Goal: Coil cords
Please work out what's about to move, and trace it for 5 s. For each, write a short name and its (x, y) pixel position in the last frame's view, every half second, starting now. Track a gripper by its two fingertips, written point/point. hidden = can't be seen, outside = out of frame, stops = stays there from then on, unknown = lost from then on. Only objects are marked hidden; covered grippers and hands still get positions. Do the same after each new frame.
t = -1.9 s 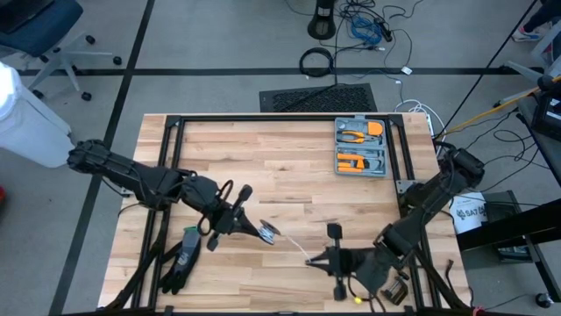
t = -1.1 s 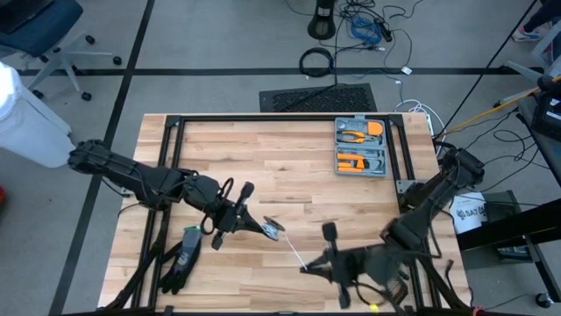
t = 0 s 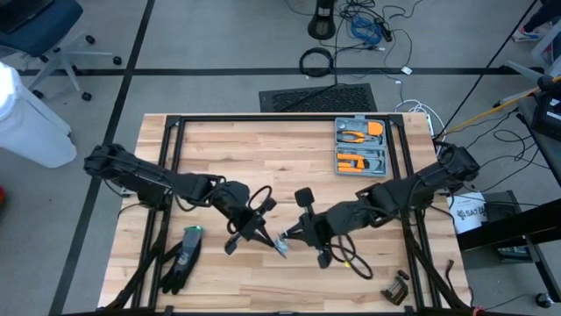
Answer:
spool with white cord: (282, 247) (284, 252) (285, 255) (285, 255) (286, 253) (281, 258) (278, 260) (276, 260) (276, 256) (276, 252) (278, 250)
robot's left gripper: (272, 245)/(272, 245) (274, 251)/(274, 251) (274, 255)/(274, 255) (275, 252)/(275, 252) (276, 250)/(276, 250) (270, 259)/(270, 259) (265, 260)/(265, 260) (265, 258)/(265, 258) (266, 254)/(266, 254) (266, 253)/(266, 253) (268, 250)/(268, 250)
robot's right gripper: (282, 235)/(282, 235) (275, 232)/(275, 232) (273, 239)/(273, 239) (271, 248)/(271, 248) (268, 243)/(268, 243) (273, 233)/(273, 233) (280, 245)/(280, 245) (281, 255)/(280, 254) (291, 248)/(289, 241) (301, 258)/(300, 248) (289, 253)/(291, 244)

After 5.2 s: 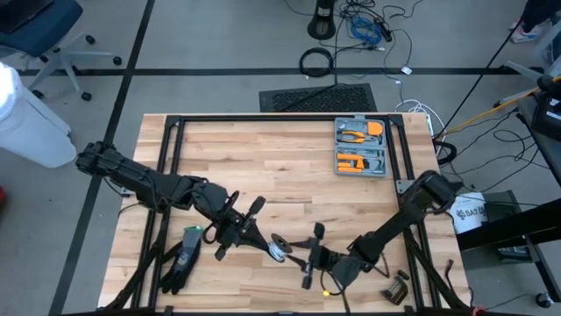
robot's right gripper: (284, 251)/(287, 243) (273, 241)/(277, 233) (272, 241)/(274, 236) (269, 239)/(271, 234) (268, 241)/(270, 236) (266, 240)/(268, 235) (266, 237)/(266, 237) (266, 240)/(268, 234) (265, 241)/(266, 240) (264, 240)/(265, 236) (272, 251)/(272, 251)

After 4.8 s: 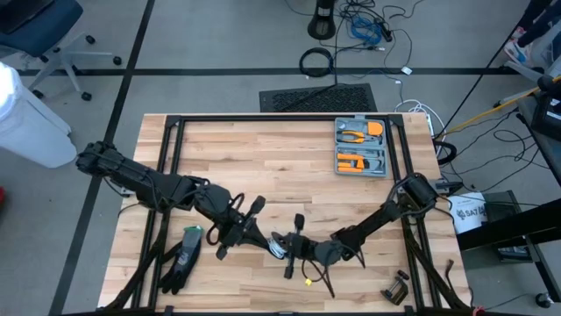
robot's right gripper: (266, 241)/(266, 240) (285, 263)/(285, 263) (296, 267)/(296, 267) (291, 251)/(291, 251) (280, 250)/(280, 250) (274, 242)/(274, 242) (271, 239)/(271, 239) (268, 236)/(268, 233) (264, 232)/(264, 223) (276, 240)/(275, 231) (288, 260)/(287, 251)

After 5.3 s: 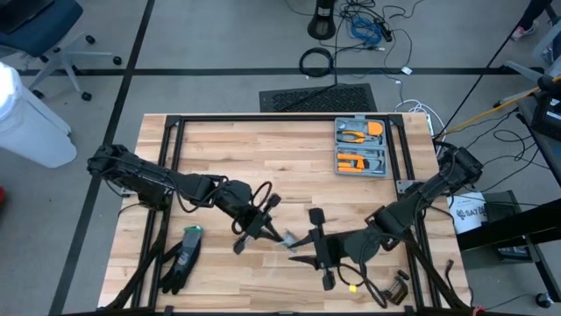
spool with white cord: (288, 241) (297, 224) (305, 202) (304, 202) (304, 203) (304, 203) (304, 203) (303, 205) (298, 213) (292, 241) (290, 251)
robot's left gripper: (281, 243)/(281, 243) (295, 221)/(295, 221) (298, 208)/(298, 208) (297, 209)/(297, 209) (297, 209)/(297, 209) (297, 209)/(297, 209) (297, 209)/(297, 209) (297, 210)/(297, 210) (292, 215)/(292, 215) (285, 242)/(285, 242) (278, 264)/(278, 264)
robot's right gripper: (288, 257)/(287, 249) (299, 262)/(300, 254) (298, 246)/(302, 239) (300, 245)/(304, 238) (298, 246)/(299, 242) (294, 238)/(294, 236) (293, 240)/(292, 238) (293, 235)/(293, 235) (288, 236)/(288, 236) (285, 237)/(285, 237) (279, 239)/(279, 239)

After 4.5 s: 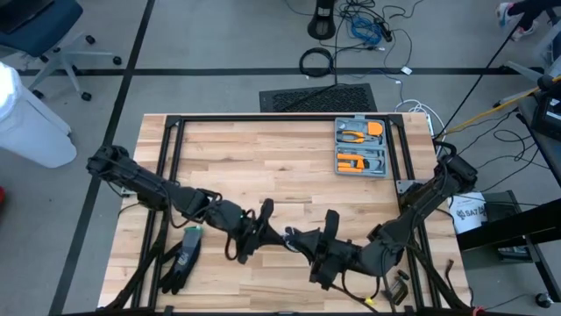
spool with white cord: (292, 241) (290, 251) (288, 261) (290, 263) (292, 263) (294, 263) (295, 264) (293, 267) (289, 273) (285, 280) (280, 290)
robot's left gripper: (285, 242)/(285, 242) (278, 264)/(278, 264) (277, 265)/(277, 265) (278, 264)/(278, 264) (281, 258)/(281, 258) (285, 265)/(285, 265) (286, 263)/(286, 263) (285, 264)/(285, 264) (278, 273)/(278, 273) (274, 279)/(274, 279) (269, 288)/(269, 288)
robot's right gripper: (285, 237)/(285, 237) (279, 239)/(279, 239) (279, 244)/(279, 244) (278, 260)/(278, 260) (276, 261)/(276, 261) (271, 249)/(271, 249) (274, 258)/(274, 258) (274, 257)/(274, 257) (275, 252)/(273, 248) (297, 258)/(291, 250) (306, 278)/(303, 270)

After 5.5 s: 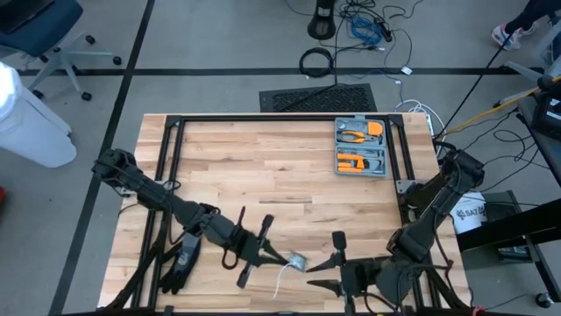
spool with white cord: (297, 262) (299, 248) (299, 246) (298, 247) (297, 248) (296, 250) (302, 251) (307, 245) (309, 233) (309, 221) (310, 219)
robot's left gripper: (288, 265)/(288, 265) (291, 253)/(291, 253) (290, 250)/(290, 250) (290, 252)/(290, 252) (290, 252)/(290, 252) (289, 253)/(289, 254) (287, 243)/(287, 253) (280, 251)/(279, 261) (280, 247)/(280, 258) (282, 240)/(286, 249) (288, 244)/(291, 253)
robot's right gripper: (308, 280)/(307, 272) (299, 265)/(298, 257) (313, 249)/(314, 241) (311, 249)/(312, 242) (306, 247)/(306, 239) (305, 246)/(305, 245) (311, 247)/(311, 247) (316, 235)/(316, 235) (318, 228)/(318, 228) (319, 214)/(319, 214) (320, 213)/(320, 213)

